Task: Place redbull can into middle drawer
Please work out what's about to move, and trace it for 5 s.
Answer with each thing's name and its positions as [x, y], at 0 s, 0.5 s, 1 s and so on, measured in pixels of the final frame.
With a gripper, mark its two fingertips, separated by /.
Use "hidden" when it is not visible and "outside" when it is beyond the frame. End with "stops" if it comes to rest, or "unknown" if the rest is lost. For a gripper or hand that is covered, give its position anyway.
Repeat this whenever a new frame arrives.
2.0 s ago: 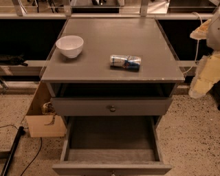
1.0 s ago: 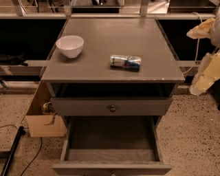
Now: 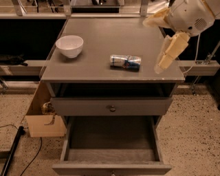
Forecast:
robot gripper with yellow fingers: [157, 71]/[144, 23] [142, 70]/[133, 24] [145, 71]/[136, 25] [142, 66]/[136, 24] [140, 61]/[137, 24] [138, 59]/[138, 26] [139, 63]/[142, 32] [132, 70]/[134, 40] [126, 74]/[128, 45] [125, 71]/[126, 51] [124, 67]/[125, 57]

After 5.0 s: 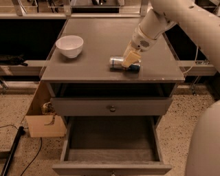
silver and blue Red Bull can: [125, 64] [126, 64] [126, 63] [134, 64] [146, 72] [150, 80] [154, 89] [155, 104] [157, 124] [147, 135] [142, 138]
robot gripper with yellow fingers: [124, 67]/[125, 57] [125, 67]/[125, 56] [125, 67]/[126, 56] [133, 67]/[133, 56] [145, 76]/[144, 64] [149, 84]/[148, 72] [153, 93]/[152, 80] [154, 109]/[153, 95] [155, 128]/[155, 114] [146, 138]/[147, 125] [141, 141]/[142, 128]

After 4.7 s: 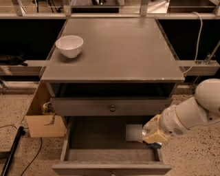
silver and blue Red Bull can: [144, 138] [141, 138] [138, 138] [135, 137] [133, 137] [130, 137] [126, 139] [122, 140] [122, 140] [120, 139] [120, 140]
robot gripper with yellow fingers: [143, 141]/[144, 128] [140, 141]/[141, 128] [137, 141]/[138, 129] [134, 141]/[135, 129] [131, 141]/[133, 130] [128, 141]/[130, 130] [124, 142]/[126, 132] [121, 143]/[123, 133] [121, 143]/[123, 133] [118, 141]/[121, 132] [119, 142]/[122, 134]

